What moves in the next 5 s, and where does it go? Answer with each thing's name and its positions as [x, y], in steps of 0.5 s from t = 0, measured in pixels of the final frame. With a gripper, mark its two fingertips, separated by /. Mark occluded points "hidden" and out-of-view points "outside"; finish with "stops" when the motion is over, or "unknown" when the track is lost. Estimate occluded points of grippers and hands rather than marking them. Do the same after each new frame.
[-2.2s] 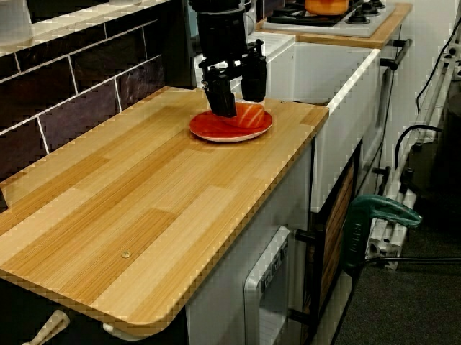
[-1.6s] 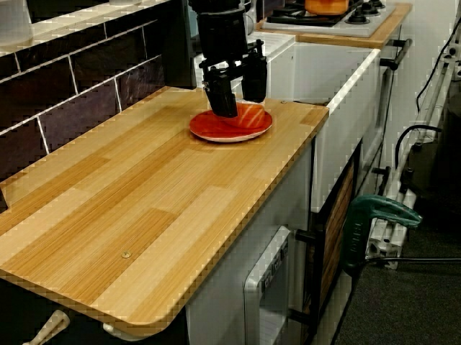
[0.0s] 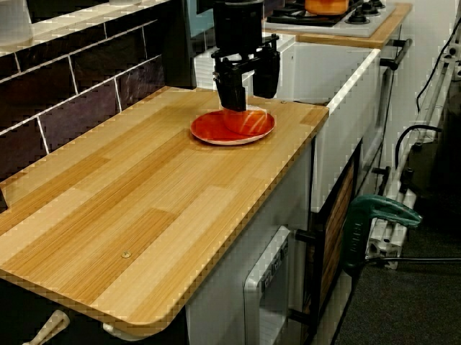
salmon sushi toy: [245, 120] [244, 117] [244, 114] [241, 109] [237, 103] [238, 100] [236, 102] [230, 110] [225, 118] stops
black robot gripper: [236, 110]/[264, 96] [238, 117]/[265, 104] [240, 124]/[265, 111] [237, 122]/[261, 113] [230, 114]/[255, 112] [230, 111]/[255, 111] [228, 109]/[254, 109] [223, 108]/[253, 107] [219, 107]/[251, 105] [216, 112]/[249, 109] [213, 117]/[247, 113]

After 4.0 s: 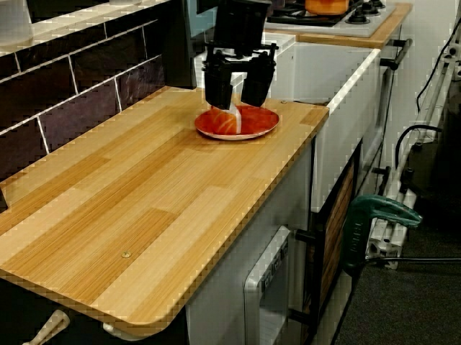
salmon sushi toy: [225, 118] [225, 118] [226, 118] [227, 118] [214, 118] [198, 118] [182, 126] [168, 147] [156, 160] stops
black robot gripper: [219, 107]/[251, 105] [216, 112]/[249, 109] [213, 117]/[247, 113] [210, 123]/[245, 116] [195, 125]/[231, 116] [179, 126]/[214, 115] [163, 134]/[198, 121] [150, 152]/[184, 139] [142, 161]/[177, 152] [145, 153]/[182, 146] [148, 144]/[185, 135]

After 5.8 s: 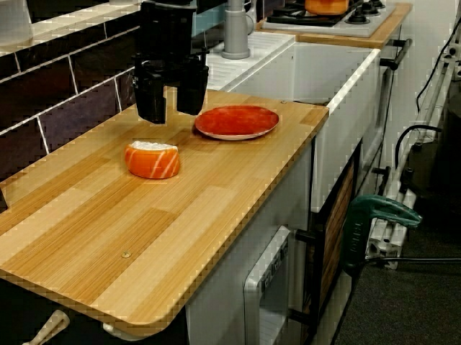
black robot gripper: [153, 121]/[189, 113] [152, 128]/[188, 119] [151, 135]/[188, 125] [151, 139]/[187, 128] [151, 141]/[185, 129] [151, 143]/[185, 130] [154, 144]/[187, 130] [155, 143]/[189, 130] [155, 142]/[189, 128] stops

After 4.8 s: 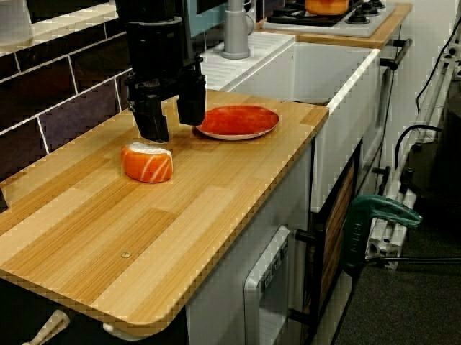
salmon sushi toy: [147, 162] [147, 162] [145, 164] [141, 166] [136, 169] [132, 171] [131, 172] stops
black robot gripper: [156, 140]/[191, 124] [150, 140]/[186, 125] [149, 141]/[185, 127] [153, 145]/[189, 130] [157, 148]/[193, 134] [159, 151]/[195, 138] [153, 154]/[191, 139] [147, 157]/[187, 141] [138, 152]/[180, 136] [132, 153]/[173, 137] [127, 158]/[169, 144]

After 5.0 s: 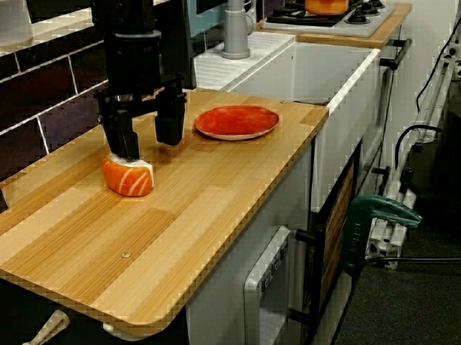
salmon sushi toy: [129, 174] [129, 175] [128, 176] [128, 176] [128, 176] [128, 176] [128, 176] [129, 176] [129, 176] [131, 172] [144, 149]
black robot gripper: [127, 158]/[169, 144] [138, 164]/[179, 149] [149, 170]/[190, 155] [152, 169]/[193, 153] [150, 162]/[189, 144] [143, 157]/[182, 137] [125, 160]/[166, 140] [118, 172]/[159, 151] [111, 185]/[153, 162] [109, 191]/[149, 167] [124, 166]/[160, 145]

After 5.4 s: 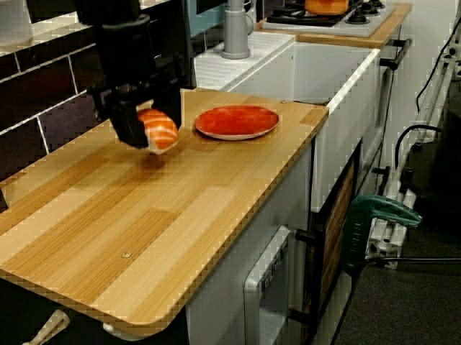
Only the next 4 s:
salmon sushi toy: [153, 131] [192, 104] [230, 78] [233, 88] [237, 99] [240, 116] [240, 119] stops
black robot gripper: [135, 147]/[169, 128] [174, 119]/[207, 103] [213, 91]/[244, 78] [218, 100]/[248, 88] [222, 111]/[251, 100] [222, 119]/[254, 109] [216, 109]/[251, 97] [209, 94]/[247, 82] [202, 80]/[243, 66]

